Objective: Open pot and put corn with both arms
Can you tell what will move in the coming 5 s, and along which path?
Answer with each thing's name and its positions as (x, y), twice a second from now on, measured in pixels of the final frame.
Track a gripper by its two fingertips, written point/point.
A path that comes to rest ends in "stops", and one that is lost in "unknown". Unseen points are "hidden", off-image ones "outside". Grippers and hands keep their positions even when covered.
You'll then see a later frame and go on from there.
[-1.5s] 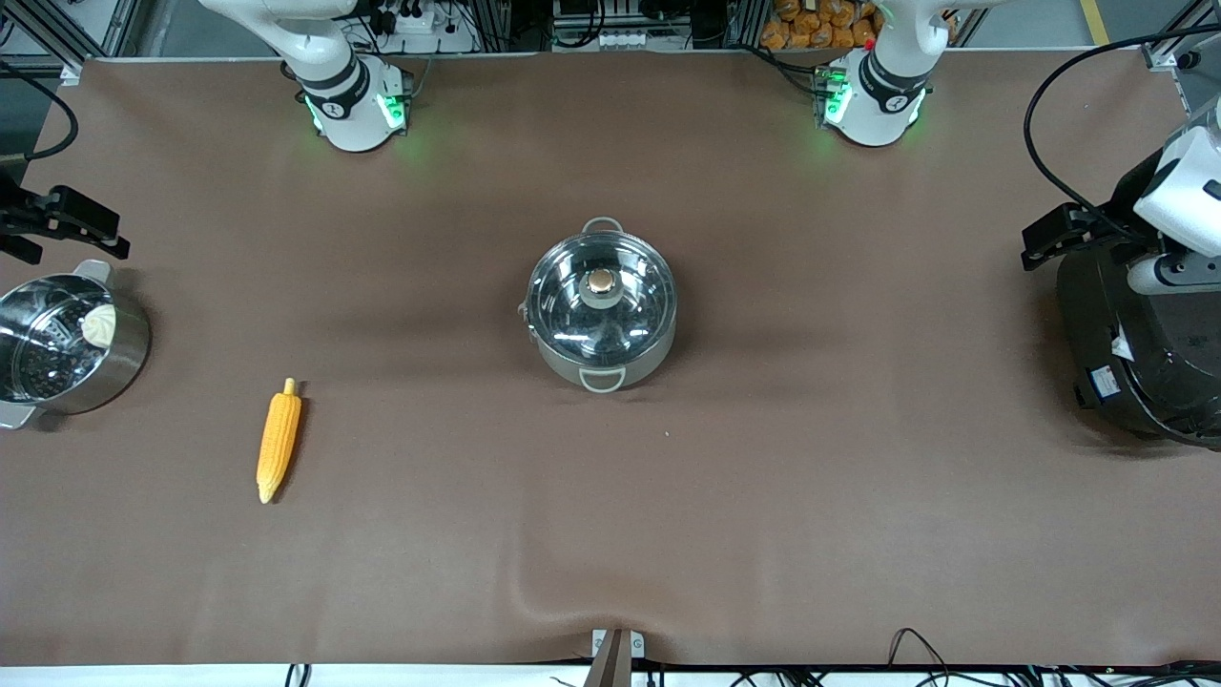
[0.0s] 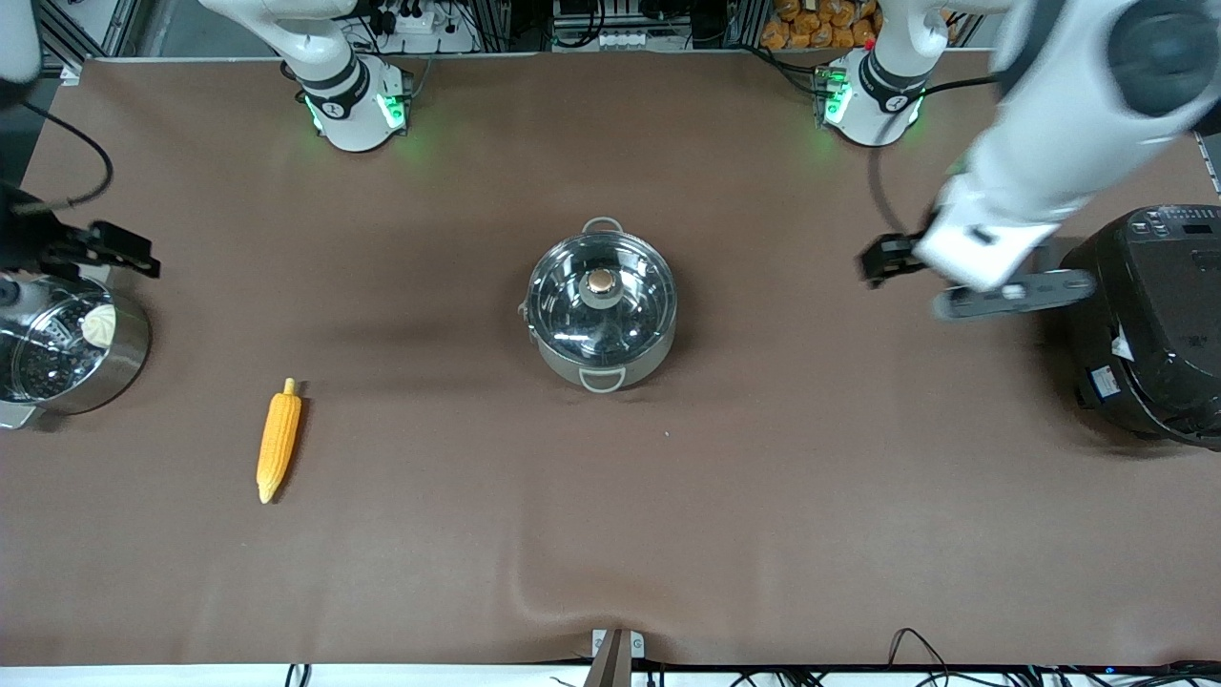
yellow corn cob: (279, 441) (279, 441) (279, 441) (279, 441) (279, 441) (279, 441) (278, 440) (279, 438) (291, 433) (323, 420) (410, 388)
glass pot lid with knob: (601, 296) (601, 296) (601, 296) (601, 296) (601, 296) (601, 296) (601, 296) (602, 294) (623, 295) (690, 304) (803, 323)
robot's left gripper: (877, 282)/(952, 270) (697, 290)/(763, 275) (614, 297)/(672, 280) (578, 297)/(632, 282) (573, 289)/(620, 276) (578, 292)/(622, 279) (584, 290)/(621, 279) (587, 289)/(615, 280) (597, 280)/(626, 271) (673, 289)/(705, 277) (806, 319)/(838, 308)
robot's right gripper: (80, 274)/(154, 270) (146, 340)/(209, 336) (192, 395)/(248, 393) (227, 421)/(279, 419) (239, 428)/(289, 426) (247, 431)/(296, 429) (252, 432)/(299, 430) (268, 434)/(291, 432) (277, 426)/(297, 422) (311, 415)/(331, 409) (408, 379)/(428, 373)

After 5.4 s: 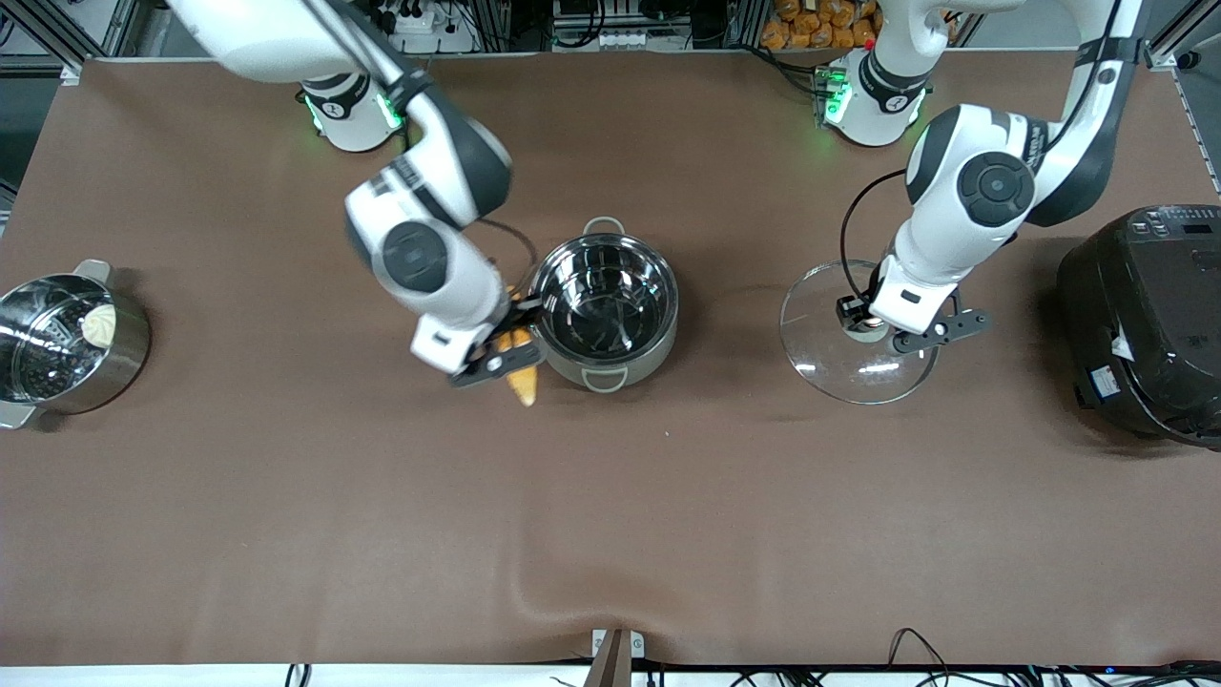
yellow corn cob: (517, 351) (555, 331) (594, 310) (602, 305) stops
robot's left gripper: (850, 325)/(878, 316) (865, 326)/(892, 319) (849, 333)/(875, 326) (847, 333)/(872, 326) (844, 332)/(872, 325) (854, 353)/(902, 339) (922, 371)/(978, 352) (970, 361)/(1035, 344) (1003, 336)/(1074, 322) (1014, 305)/(1093, 298) (1019, 284)/(1101, 280)
robot's right gripper: (503, 333)/(524, 326) (557, 296)/(576, 287) (573, 289)/(591, 280) (583, 296)/(600, 287) (585, 295)/(605, 285) (571, 309)/(619, 288) (461, 344)/(522, 332) (271, 368)/(337, 353) (148, 321)/(223, 314) (104, 270)/(184, 265) (73, 260)/(153, 256)

